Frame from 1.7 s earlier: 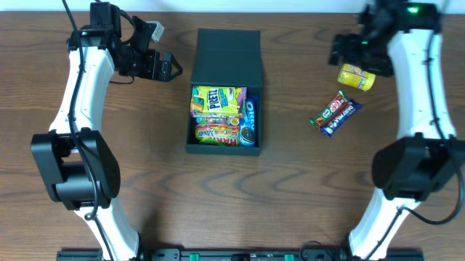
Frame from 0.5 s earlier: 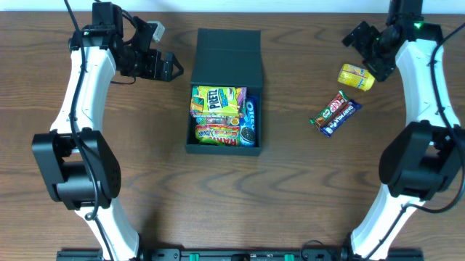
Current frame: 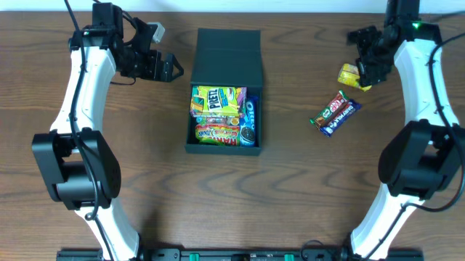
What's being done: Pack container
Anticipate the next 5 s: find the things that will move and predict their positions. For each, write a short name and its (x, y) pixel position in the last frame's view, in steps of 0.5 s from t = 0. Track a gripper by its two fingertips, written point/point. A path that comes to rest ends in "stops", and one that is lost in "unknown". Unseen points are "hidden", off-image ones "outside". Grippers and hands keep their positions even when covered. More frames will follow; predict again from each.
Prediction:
yellow candy bottle: (356, 77) (356, 77) (356, 77) (356, 77) (356, 78) (354, 81) (344, 67) (288, 70) (234, 85) (235, 104) (237, 121)
left gripper: (184, 70)/(184, 73) (184, 70)/(184, 73) (184, 70)/(184, 73) (183, 70)/(183, 73) (182, 70)/(182, 73) (182, 70)/(182, 73) (182, 70)/(182, 73) (166, 68)/(166, 70) (149, 66)/(149, 68) stops
right gripper: (350, 39)/(362, 84) (354, 48)/(352, 86) (357, 51)/(350, 87) (363, 54)/(355, 89) (363, 61)/(356, 89) (362, 67)/(356, 91) (351, 53)/(351, 78) (290, 54)/(298, 78) (231, 70)/(245, 91) (230, 88)/(247, 109) (232, 107)/(246, 128)

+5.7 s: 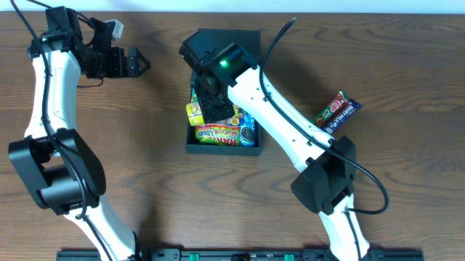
yellow candy bottle: (205, 111) (207, 116) (210, 136) stops
left gripper: (150, 64)/(150, 66) (151, 64)/(151, 66) (151, 65)/(151, 67) (151, 65)/(151, 67) (151, 65)/(151, 67) (151, 65)/(151, 67) (151, 65)/(151, 67) (151, 65)/(151, 67) (153, 65)/(153, 68) (161, 68)/(161, 70) (175, 71)/(175, 73)
right gripper: (203, 98)/(208, 123) (203, 98)/(209, 123) (202, 96)/(209, 124) (203, 111)/(208, 128) (204, 127)/(208, 132) (203, 135)/(206, 136) (209, 119)/(212, 121) (281, 75)/(295, 86) (329, 88)/(355, 106) (330, 104)/(351, 124) (329, 111)/(347, 128)

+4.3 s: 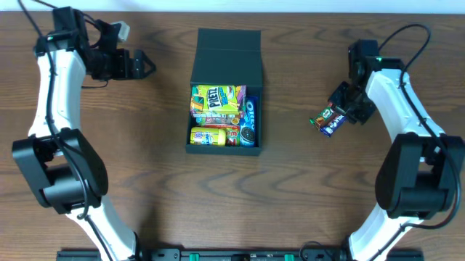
blue Dairy Milk bar: (341, 118) (341, 119) (341, 119) (341, 117) (342, 95) (295, 95) (259, 107) (254, 114) stops
left gripper: (155, 67)/(155, 69) (170, 70)/(170, 72) (178, 72)/(178, 74) stops
right gripper: (330, 101)/(353, 122) (329, 108)/(349, 126) (330, 112)/(346, 127) (333, 112)/(345, 123) (336, 91)/(347, 101) (290, 95)/(300, 97) (255, 108)/(265, 106) (260, 109)/(272, 110) (282, 98)/(299, 105) (308, 102)/(333, 123) (310, 112)/(325, 126)

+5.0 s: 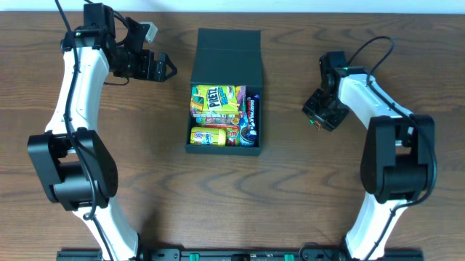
red and green KitKat bar: (329, 109) (323, 92) (279, 89) (249, 104) (254, 120) (255, 120) (254, 120) stops
right gripper: (310, 112)/(325, 126) (308, 95)/(320, 106) (270, 94)/(281, 98) (243, 112)/(254, 112) (239, 116)/(263, 118) (259, 104)/(278, 107) (253, 117)/(264, 120) (247, 130)/(249, 132) (246, 104)/(248, 107) (262, 107)/(264, 109) (257, 111)/(259, 114)

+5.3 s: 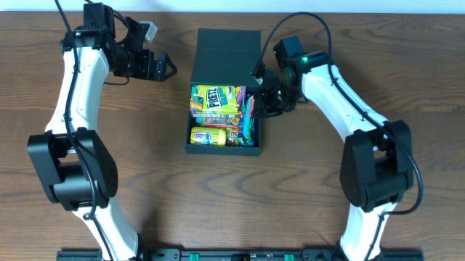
left gripper: (177, 70)/(177, 72) (177, 70)/(177, 72) (177, 70)/(177, 72) (177, 70)/(177, 72) (171, 66)/(171, 68) (166, 62)/(166, 64) (175, 63)/(175, 65) (184, 65)/(184, 67) (190, 64)/(189, 66) (191, 59)/(190, 62) (189, 48)/(189, 50)
right gripper: (254, 114)/(256, 116) (257, 108)/(259, 110) (250, 104)/(252, 107) (255, 116)/(257, 118) (262, 101)/(263, 104) (271, 76)/(272, 78) (273, 71)/(274, 74) (275, 67)/(276, 69) (267, 70)/(267, 72) (262, 64)/(262, 67) (261, 48)/(261, 54)

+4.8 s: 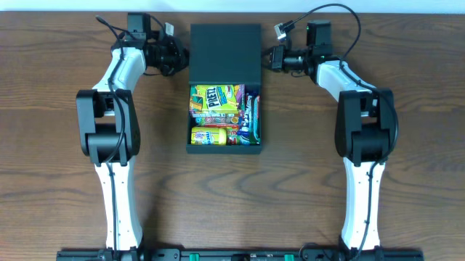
dark green box with hinged lid: (225, 89) (224, 75) (224, 79) (226, 93) (234, 101) (240, 117) stops
left gripper: (190, 57)/(190, 59) (186, 35)/(186, 37) (185, 40)/(185, 42) (191, 56)/(191, 58) (198, 67)/(197, 69) (184, 72)/(184, 74) (179, 71)/(179, 74) (183, 74)/(183, 76) (199, 96)/(198, 98) (210, 107)/(209, 109) (211, 119)/(209, 121)
right gripper: (260, 58)/(260, 62) (262, 32)/(262, 42) (260, 33)/(260, 45) (257, 35)/(258, 41) (261, 36)/(261, 38) (258, 33)/(258, 36) (250, 23)/(250, 25) (288, 43)/(289, 46) (295, 112)/(297, 115) (279, 131)/(280, 134) (276, 120)/(276, 123)

